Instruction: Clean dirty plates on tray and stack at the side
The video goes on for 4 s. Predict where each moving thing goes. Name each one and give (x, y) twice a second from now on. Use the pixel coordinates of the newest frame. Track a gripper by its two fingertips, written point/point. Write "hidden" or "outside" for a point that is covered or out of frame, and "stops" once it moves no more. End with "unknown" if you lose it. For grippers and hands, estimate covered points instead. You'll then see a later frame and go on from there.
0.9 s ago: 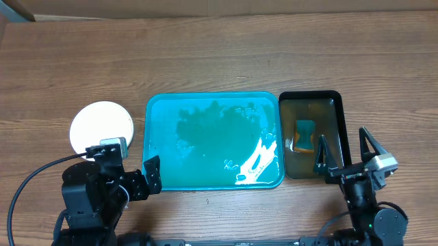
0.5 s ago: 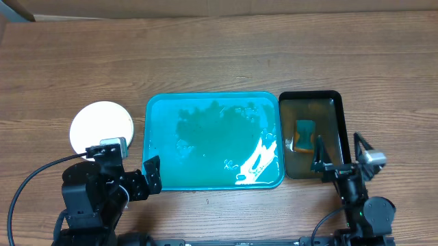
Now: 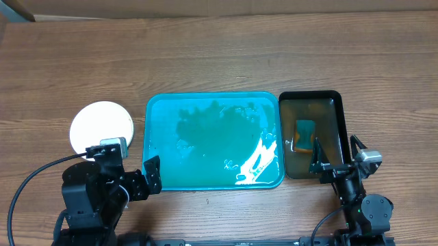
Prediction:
robot's left gripper: (119, 164)/(157, 159) (119, 164)/(157, 159) (120, 164)/(158, 160) (132, 153)/(167, 154) (131, 139)/(168, 144) (133, 143)/(169, 148) stops

